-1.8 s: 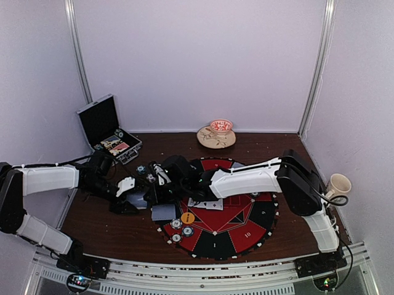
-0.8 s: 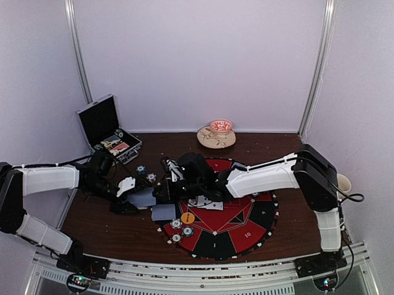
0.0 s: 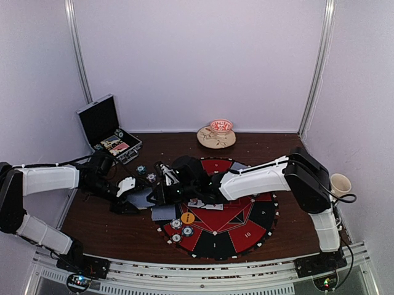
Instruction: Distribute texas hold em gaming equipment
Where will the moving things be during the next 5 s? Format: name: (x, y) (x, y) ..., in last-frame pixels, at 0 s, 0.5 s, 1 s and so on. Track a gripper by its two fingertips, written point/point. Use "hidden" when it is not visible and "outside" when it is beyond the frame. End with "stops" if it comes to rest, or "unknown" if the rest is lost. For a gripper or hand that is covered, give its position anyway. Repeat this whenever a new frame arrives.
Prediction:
blue-backed playing card: (142, 198) (181, 200) (223, 191) (230, 190) (231, 193) (227, 196) (227, 197) (225, 199) stops
robot's right gripper: (148, 199)/(148, 199) (184, 202)/(184, 202) (226, 195)/(226, 195) (235, 191)/(236, 192) (233, 197)/(233, 197) (229, 194)/(233, 199) (226, 199)/(232, 206) (220, 205)/(227, 211) (215, 205)/(223, 211) (214, 207)/(225, 214) (167, 200)/(184, 202)

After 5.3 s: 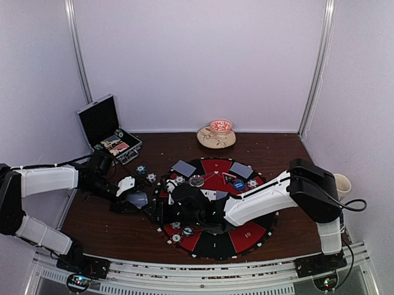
blue-backed playing card: (137, 199) (136, 199) (136, 201) (137, 202) (139, 202) (141, 202) (144, 202) (185, 200) (237, 193) (239, 193) (240, 194)
robot's right gripper: (143, 208)/(159, 208) (139, 205)/(153, 206) (135, 203)/(148, 205) (142, 201)/(151, 203) (146, 200)/(152, 201) (144, 197)/(150, 197) (145, 196)/(145, 196) (192, 196)/(192, 196) (245, 193)/(245, 193) (251, 193)/(251, 193) (247, 195)/(247, 195)

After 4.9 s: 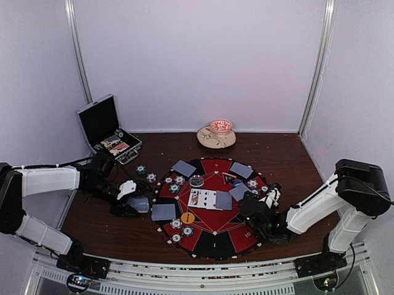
blue-backed playing card: (240, 193) (241, 197) (238, 198) (236, 200) (236, 200) (235, 201) (234, 201) (234, 201) (235, 202) (233, 200) (231, 199)
robot's right gripper: (247, 194)/(247, 194) (246, 196)/(246, 197) (241, 197)/(245, 202) (238, 201)/(243, 208) (236, 203)/(242, 210) (233, 204)/(239, 210) (231, 204)/(237, 211) (230, 203)/(237, 211) (230, 206)/(238, 214) (232, 201)/(241, 209) (227, 202)/(239, 208)

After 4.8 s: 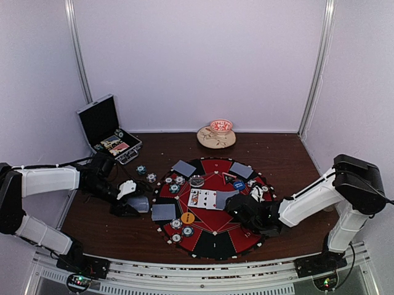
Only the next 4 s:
deck of blue-backed cards: (137, 204) (137, 204) (136, 203) (126, 192) (120, 186) (119, 187) stops
robot's left gripper: (141, 203)/(140, 215) (141, 202)/(140, 214) (139, 202)/(138, 214) (125, 187)/(127, 196) (120, 187)/(124, 194) (119, 183)/(125, 195) (109, 167)/(118, 182) (83, 154)/(101, 170) (72, 152)/(93, 168)
robot's right gripper: (227, 201)/(238, 209) (233, 205)/(248, 210) (229, 187)/(249, 190) (239, 180)/(259, 182) (245, 179)/(264, 182) (245, 180)/(265, 182) (246, 172)/(272, 174) (254, 171)/(281, 168) (260, 177)/(286, 174)

